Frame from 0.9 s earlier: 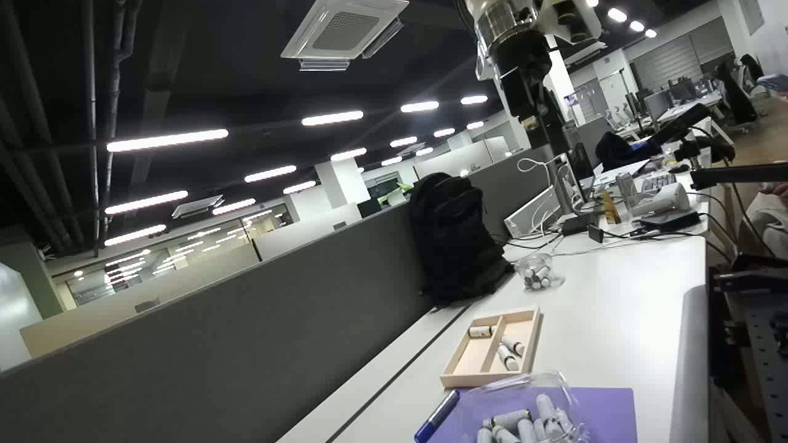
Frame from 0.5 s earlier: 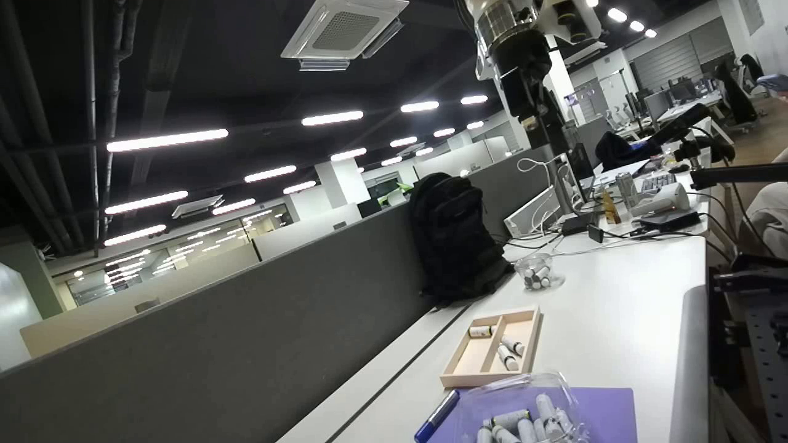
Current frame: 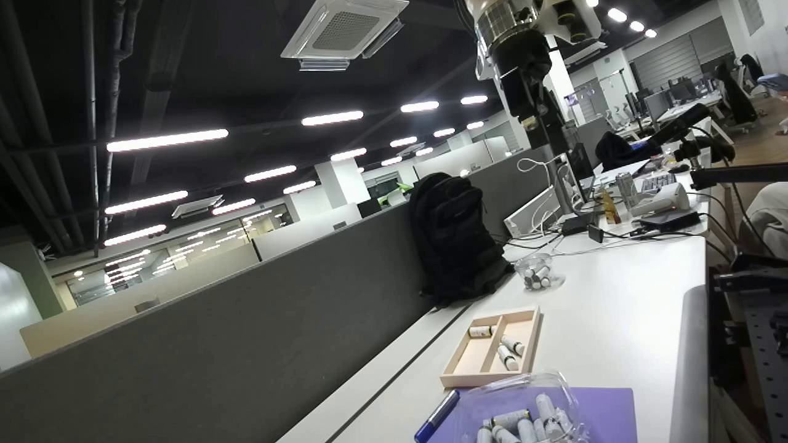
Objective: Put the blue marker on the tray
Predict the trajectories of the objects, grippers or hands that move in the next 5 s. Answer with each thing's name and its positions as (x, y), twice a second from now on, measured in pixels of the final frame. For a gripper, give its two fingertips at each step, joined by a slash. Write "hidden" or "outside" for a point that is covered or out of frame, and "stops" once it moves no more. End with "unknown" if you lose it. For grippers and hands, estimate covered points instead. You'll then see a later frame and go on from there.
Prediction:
gripper: (558, 153)/(540, 147) (552, 155)/(533, 150) (503, 184)/(486, 192) (459, 229)/(451, 242) (448, 240)/(450, 247) (434, 245)/(442, 253) (417, 292)/(433, 301) (422, 330)/(444, 335) (426, 345)/(451, 348) (422, 372)/(450, 379) (431, 401)/(457, 409)

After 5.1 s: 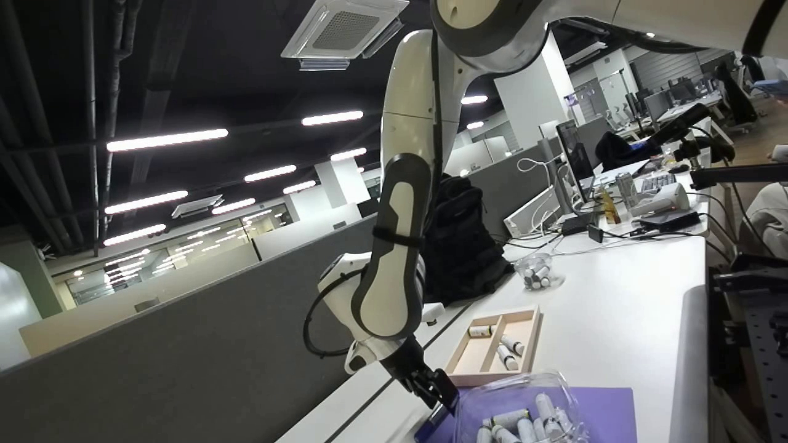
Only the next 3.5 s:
blue marker: (437, 416) (437, 414) (432, 399) (442, 358) (464, 351) (476, 362) stops
gripper: (432, 403)/(456, 411) (435, 412)/(443, 415) (428, 395)/(434, 399) (438, 351)/(444, 354) (462, 345)/(467, 348) (477, 361)/(482, 364) (469, 365)/(481, 372) (453, 359)/(477, 373)

